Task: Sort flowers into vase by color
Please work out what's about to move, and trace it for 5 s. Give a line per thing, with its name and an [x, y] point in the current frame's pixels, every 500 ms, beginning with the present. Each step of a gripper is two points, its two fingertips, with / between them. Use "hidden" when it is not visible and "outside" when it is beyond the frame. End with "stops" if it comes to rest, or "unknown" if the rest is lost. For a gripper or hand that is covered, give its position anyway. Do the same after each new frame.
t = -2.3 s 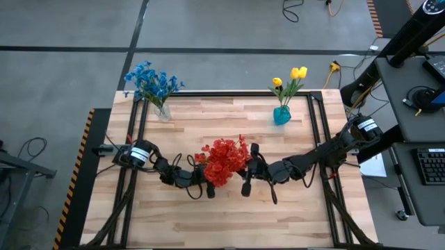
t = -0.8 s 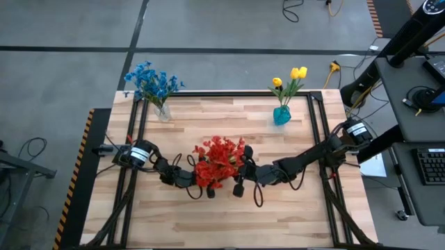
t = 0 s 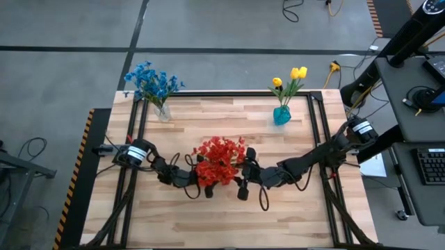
robot's left gripper: [222, 164]/[226, 176] [221, 163]/[224, 175] [218, 162]/[222, 175] [213, 163]/[217, 175] [200, 163]/[202, 177] [191, 178]/[190, 189] [176, 186]/[176, 186] [167, 179]/[167, 179] [169, 166]/[169, 166] [172, 170]/[172, 170] [173, 169]/[173, 169]
robot's right gripper: [224, 173]/[226, 166] [227, 173]/[229, 164] [231, 174]/[233, 166] [239, 176]/[241, 167] [243, 173]/[244, 164] [244, 172]/[245, 162] [251, 170]/[251, 160] [269, 160]/[269, 150] [280, 150]/[279, 142] [288, 149]/[288, 142] [287, 148]/[287, 141]

